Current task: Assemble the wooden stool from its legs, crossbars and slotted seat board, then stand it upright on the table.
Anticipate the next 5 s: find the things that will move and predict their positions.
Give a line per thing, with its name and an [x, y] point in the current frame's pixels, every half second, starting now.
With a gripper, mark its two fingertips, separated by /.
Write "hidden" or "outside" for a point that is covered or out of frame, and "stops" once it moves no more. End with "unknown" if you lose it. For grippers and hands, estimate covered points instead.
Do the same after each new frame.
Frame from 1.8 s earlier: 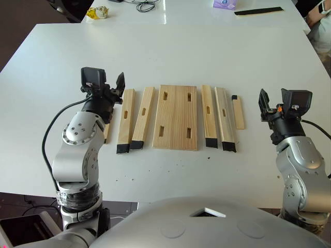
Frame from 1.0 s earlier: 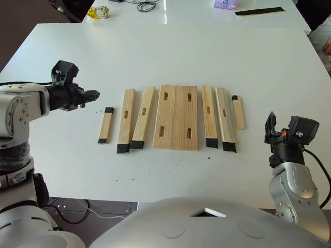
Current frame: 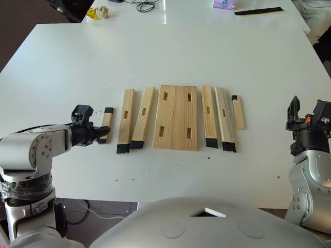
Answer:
short wooden crossbar with two black ends: [106, 126] [104, 125] [104, 125] [105, 101] [128, 64] [184, 58] [202, 72] [202, 82] [202, 88] [203, 94] [203, 97]
left gripper: [111, 129]/[107, 129] [108, 130]/[105, 131] [108, 131]/[105, 132] [109, 109]/[105, 109] [129, 77]/[124, 75] [179, 78]/[174, 71] [196, 95]/[191, 84] [197, 104]/[192, 93] [197, 110]/[192, 98] [197, 115]/[193, 103] [197, 116]/[193, 104]
right gripper: [296, 96]/[318, 100] [292, 90]/[314, 93] [289, 87]/[312, 88] [290, 85]/[312, 87] [274, 83]/[290, 80] [228, 80]/[233, 66] [210, 78]/[215, 64] [208, 81]/[212, 67] [205, 85]/[208, 73] [202, 90]/[203, 79] [200, 93]/[199, 83]

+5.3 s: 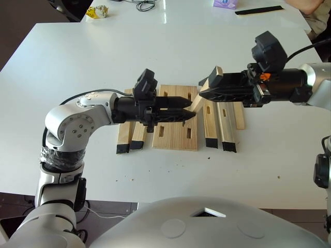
short wooden crossbar with two black ends: [202, 96] [226, 81] [241, 99] [235, 105] [233, 104] [235, 107] [233, 110] [235, 103] [233, 101] [231, 100] [236, 101]
left gripper: [196, 114]/[192, 102] [181, 110]/[176, 97] [174, 106]/[167, 94] [176, 107]/[168, 94] [176, 107]/[169, 95] [177, 106]/[169, 95] [175, 106]/[167, 95] [176, 107]/[168, 95] [177, 107]/[170, 96] [178, 106]/[172, 95] [178, 104]/[171, 92]
right gripper: [199, 94]/[199, 83] [222, 81]/[224, 69] [237, 102]/[239, 91] [231, 109]/[231, 98] [229, 110]/[230, 98] [230, 112]/[231, 101] [229, 115]/[230, 104] [231, 103]/[233, 94] [229, 101]/[231, 93] [226, 100]/[228, 91] [229, 106]/[235, 94]

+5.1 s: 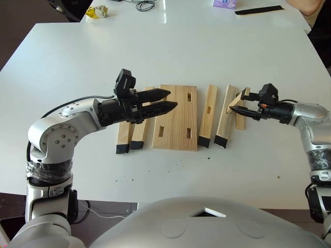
left gripper: [178, 103]/[171, 92] [177, 102]/[170, 91] [177, 101]/[170, 90] [176, 100]/[170, 89] [177, 100]/[170, 90] [178, 101]/[171, 90] [175, 101]/[167, 92] [174, 102]/[166, 92] [175, 102]/[166, 93] [173, 103]/[164, 94] [171, 103]/[161, 94]
right gripper: [229, 107]/[236, 95] [233, 99]/[241, 83] [223, 80]/[231, 64] [222, 46]/[232, 32] [224, 39]/[234, 25] [225, 39]/[236, 26] [219, 111]/[226, 97] [212, 143]/[218, 131] [218, 139]/[225, 128] [229, 137]/[239, 128] [235, 133]/[249, 129]

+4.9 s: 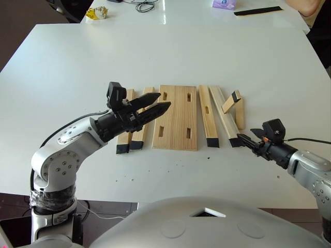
short wooden crossbar with two black ends: [231, 102] [231, 102] [231, 102] [231, 102] [234, 101] [241, 84] [252, 31] [248, 21] [244, 11] [241, 3] [243, 7]
pale wooden leg with black tip: [226, 116] [226, 116] [226, 116] [226, 116] [228, 115] [230, 102] [228, 59] [223, 53] [218, 47] [213, 44] [209, 47]
left gripper: [171, 103]/[161, 94] [171, 102]/[161, 94] [171, 103]/[161, 94] [173, 104]/[163, 96] [170, 100]/[160, 92] [156, 80]/[143, 76] [152, 63]/[138, 60] [173, 51]/[157, 45] [194, 39]/[175, 30] [212, 30]/[192, 19] [214, 33]/[199, 23]
right gripper: [237, 134]/[250, 130] [230, 130]/[244, 126] [226, 133]/[240, 131] [225, 132]/[238, 130] [228, 129]/[241, 128] [232, 117]/[245, 116] [236, 80]/[249, 75] [240, 80]/[247, 70] [243, 79]/[246, 65] [245, 79]/[244, 62] [244, 84]/[242, 67]

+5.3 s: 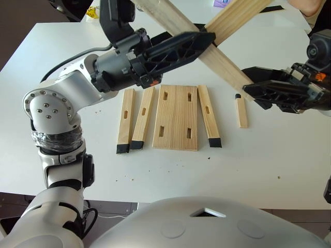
short wooden crossbar with two black ends: [245, 10] [241, 14] [229, 17] [190, 29] [182, 65] [178, 86] [177, 95] [176, 104] [172, 111] [171, 113] [170, 117]
pale wooden leg with black tip: [206, 49] [203, 52] [189, 52] [146, 48] [138, 68] [135, 82] [137, 91] [138, 99] [136, 107] [134, 111] [133, 114]
left gripper: [216, 35]/[204, 25] [212, 37]/[202, 29] [200, 39]/[192, 31] [163, 50]/[157, 37] [156, 80]/[153, 64] [153, 97]/[152, 79] [153, 104]/[152, 88] [153, 112]/[152, 96] [150, 119]/[150, 103] [148, 122]/[148, 106] [147, 126]/[147, 110]
right gripper: [243, 87]/[241, 70] [239, 90]/[237, 73] [240, 101]/[239, 80] [254, 111]/[255, 96] [255, 118]/[259, 103] [255, 121]/[261, 106] stops

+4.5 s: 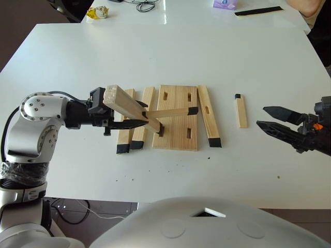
short wooden crossbar with two black ends: [171, 113] [170, 117] [170, 118] [172, 114] [172, 113] [174, 116] [177, 115] [176, 116] [176, 117] [176, 112] [176, 106]
pale wooden leg with black tip: [134, 111] [133, 114] [133, 115] [136, 109] [136, 107] [136, 110] [139, 110] [139, 111] [138, 112] [139, 107] [141, 101]
slotted wooden seat board: [176, 117] [176, 117] [176, 117] [178, 116] [178, 116] [178, 116] [178, 116] [178, 117] [178, 117] [177, 114] [175, 110]
left gripper: [148, 122]/[148, 106] [147, 126]/[147, 110] [147, 127]/[147, 111] [150, 122]/[150, 106] [149, 120]/[149, 105] [150, 123]/[151, 107] [154, 123]/[154, 108] [153, 124]/[153, 109] [153, 125]/[153, 109] [154, 120]/[153, 105] [155, 113]/[154, 98]
right gripper: [256, 122]/[263, 108] [254, 122]/[262, 107] [251, 121]/[258, 107] [250, 122]/[257, 109] [249, 123]/[257, 110] [249, 123]/[256, 109] [248, 119]/[255, 105] stops

